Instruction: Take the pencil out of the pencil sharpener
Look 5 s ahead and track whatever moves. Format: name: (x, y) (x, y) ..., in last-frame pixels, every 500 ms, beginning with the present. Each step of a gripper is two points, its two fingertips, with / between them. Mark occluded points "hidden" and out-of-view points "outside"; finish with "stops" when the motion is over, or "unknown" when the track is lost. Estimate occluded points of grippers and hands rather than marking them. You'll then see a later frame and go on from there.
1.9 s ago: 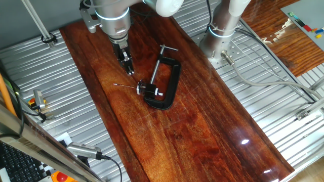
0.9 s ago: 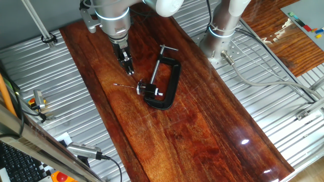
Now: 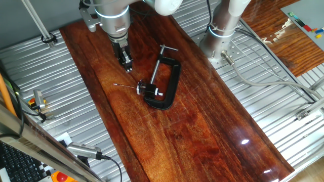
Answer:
gripper: (128, 71)/(122, 61) (125, 68)/(124, 66) (125, 68)/(124, 66) (125, 68)/(124, 66) (125, 68)/(125, 66) (125, 68)/(125, 66) (122, 68)/(122, 68) stops

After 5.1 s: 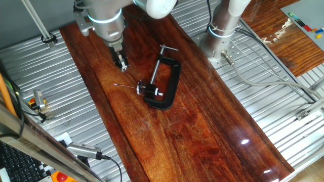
gripper: (123, 71)/(123, 71) (123, 81)/(123, 81) stops

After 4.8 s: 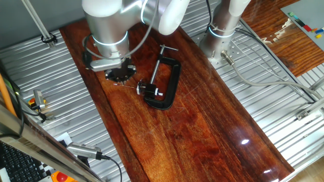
gripper: (123, 82)/(123, 82) (123, 82)/(123, 82) (123, 82)/(123, 82) (123, 82)/(123, 82) (126, 81)/(121, 83) (125, 79)/(121, 82) (125, 78)/(122, 81) (125, 78)/(122, 81) (125, 78)/(122, 81) (126, 77)/(120, 82) (124, 80)/(118, 86)

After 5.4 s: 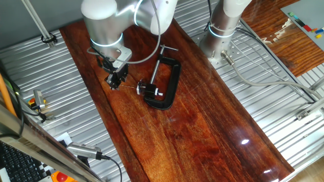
gripper: (123, 81)/(118, 88) (123, 81)/(118, 88) (126, 80)/(123, 87) (128, 78)/(125, 87) (126, 82)/(124, 89) (125, 82)/(123, 89) (126, 82)/(123, 89) (126, 82)/(123, 89) (126, 82)/(124, 89) (126, 83)/(124, 90) (126, 85)/(125, 87)

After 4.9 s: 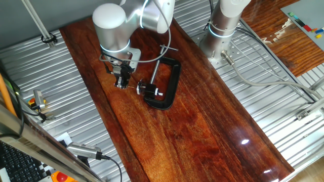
thin red pencil: (130, 87) (130, 86) (127, 86) (123, 84) (120, 82) (117, 81) (116, 80) (119, 78) (122, 78) (123, 80) (123, 82)
gripper: (126, 84)/(125, 88) (125, 85)/(124, 86) (121, 84)/(121, 85) (117, 82)/(117, 83) (113, 81)/(112, 82) (110, 80)/(110, 81) (108, 79)/(108, 80) (110, 78)/(110, 79) (114, 77)/(114, 78) (117, 78)/(116, 79) (117, 77)/(116, 80)

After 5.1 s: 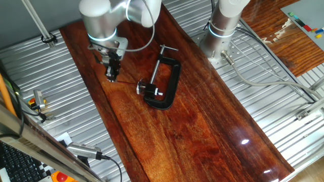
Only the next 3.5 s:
gripper: (117, 76)/(115, 80) (119, 70)/(116, 74) (118, 71)/(117, 72) (118, 71)/(118, 71) (119, 72)/(119, 72) (124, 73)/(124, 73) (126, 74)/(126, 74) (135, 70)/(135, 70)

